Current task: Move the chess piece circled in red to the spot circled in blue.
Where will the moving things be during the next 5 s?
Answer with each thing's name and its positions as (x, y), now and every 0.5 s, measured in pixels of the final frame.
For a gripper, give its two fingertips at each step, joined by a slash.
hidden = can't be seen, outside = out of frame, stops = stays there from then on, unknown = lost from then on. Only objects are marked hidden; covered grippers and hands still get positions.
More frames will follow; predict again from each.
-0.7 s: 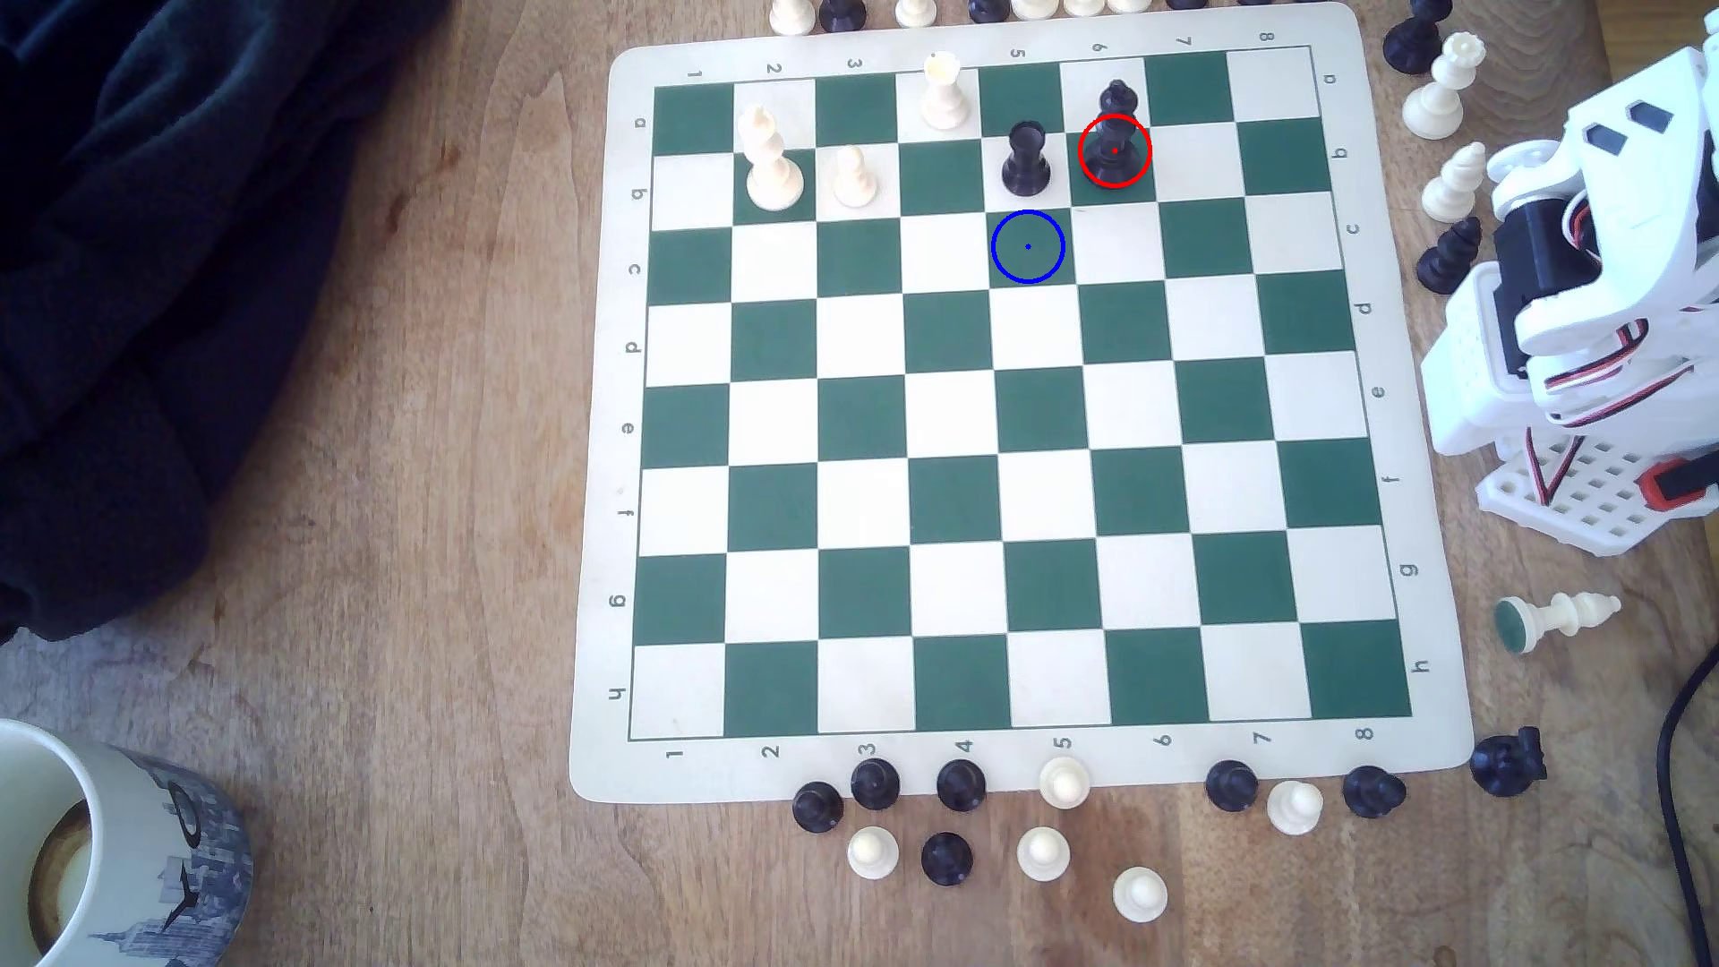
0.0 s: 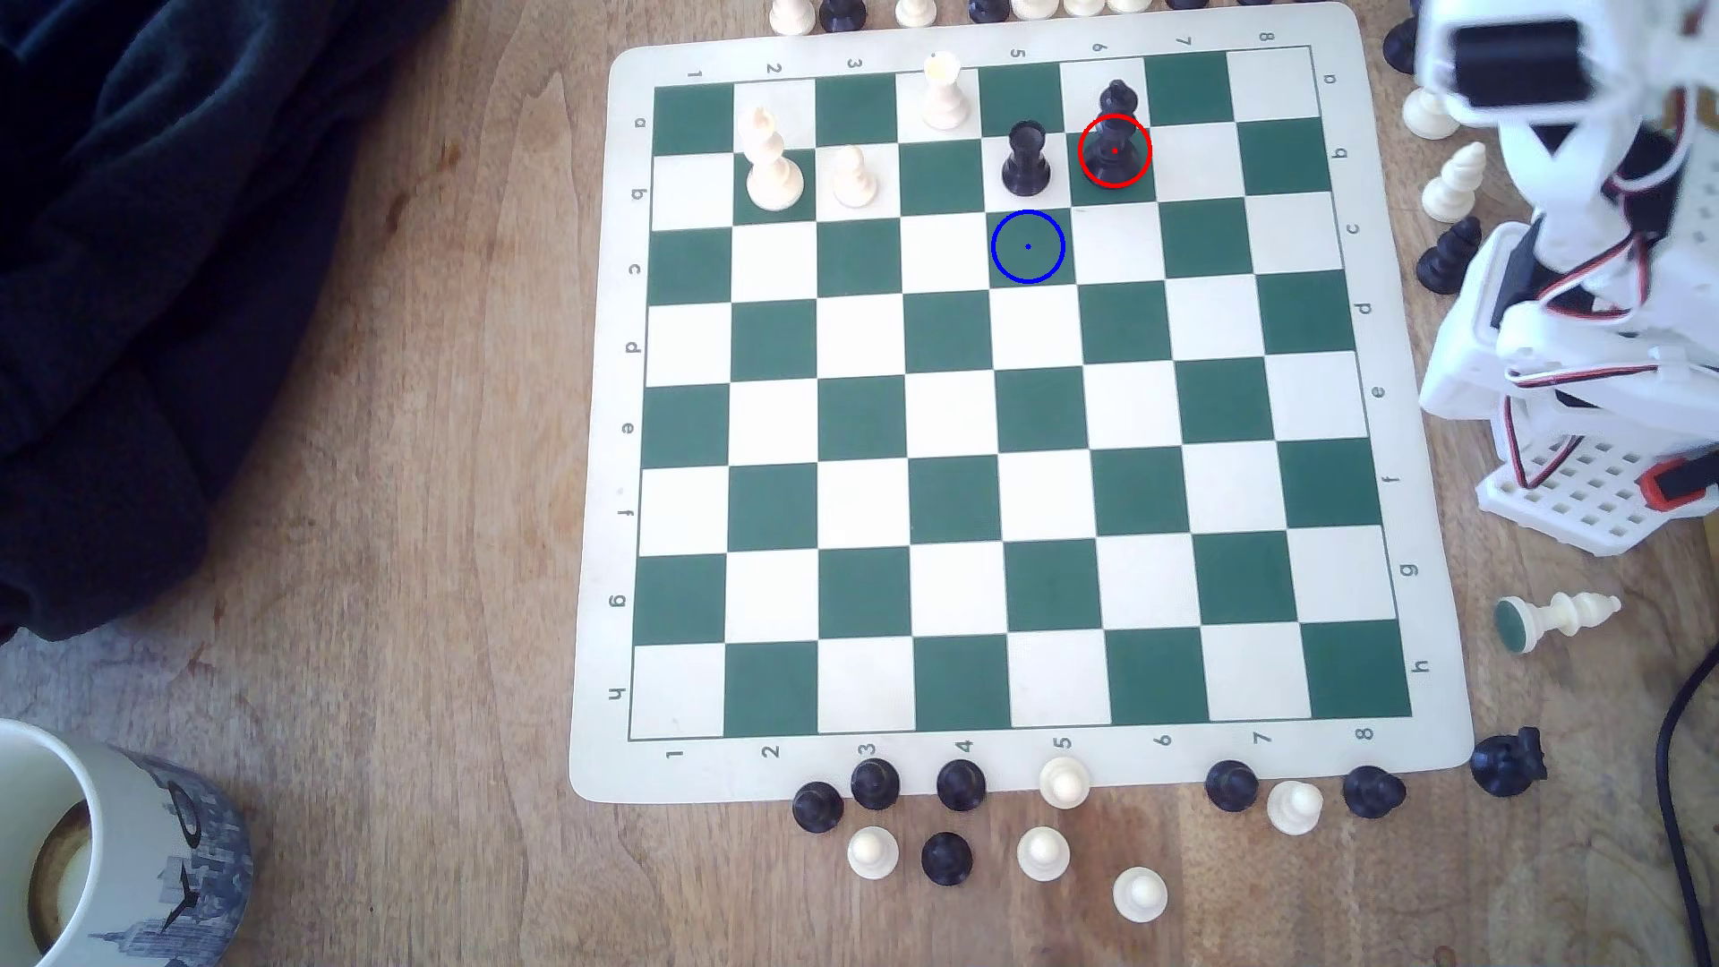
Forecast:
black chess king: (1115, 150) (1115, 150) (1115, 150) (1115, 150) (1115, 150) (1115, 150) (1115, 150) (1114, 151) (1112, 152) (1110, 153) (1075, 190)
gripper: outside outside outside (1136, 51)/(1164, 29) (1121, 89)/(1156, 59) (1118, 132)/(1150, 103) (1103, 131)/(1133, 104) (1087, 129)/(1108, 109) (1093, 127)/(1106, 115) (1113, 116)/(1124, 104) (1042, 191)/(1051, 177)

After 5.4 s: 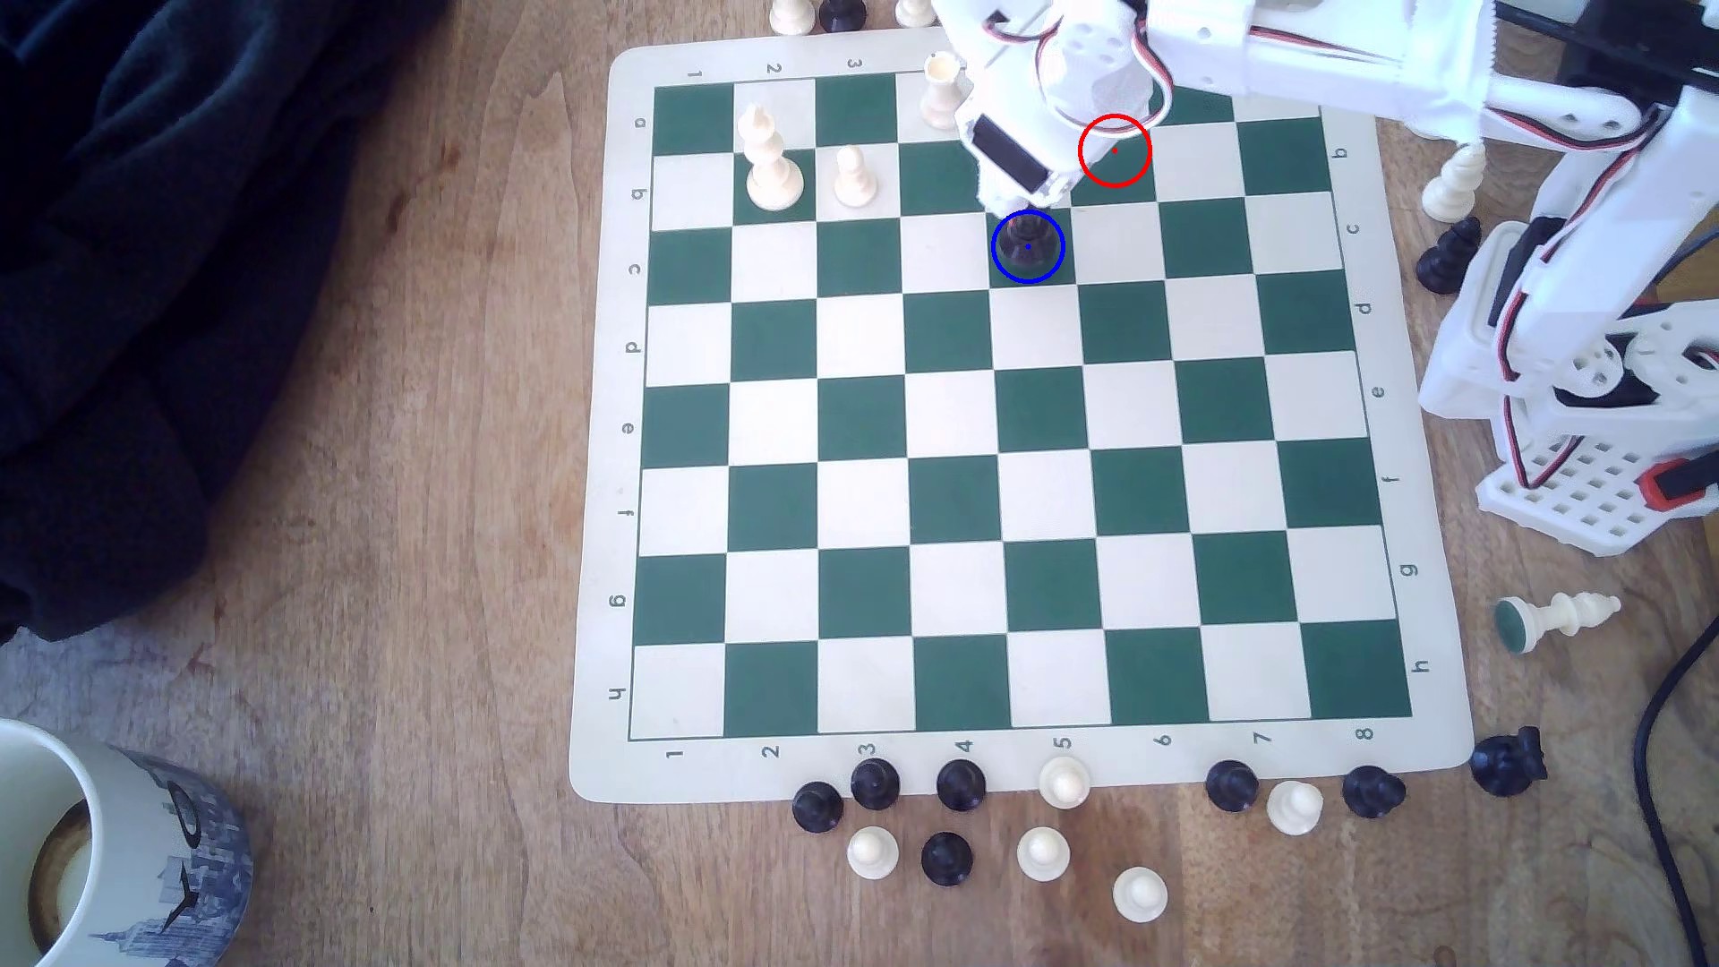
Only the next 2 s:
gripper: (1006, 218)/(1014, 205) (1005, 224)/(1013, 211) (1008, 224)/(1016, 211) (1017, 230)/(1035, 200) (1091, 248)/(1114, 205)

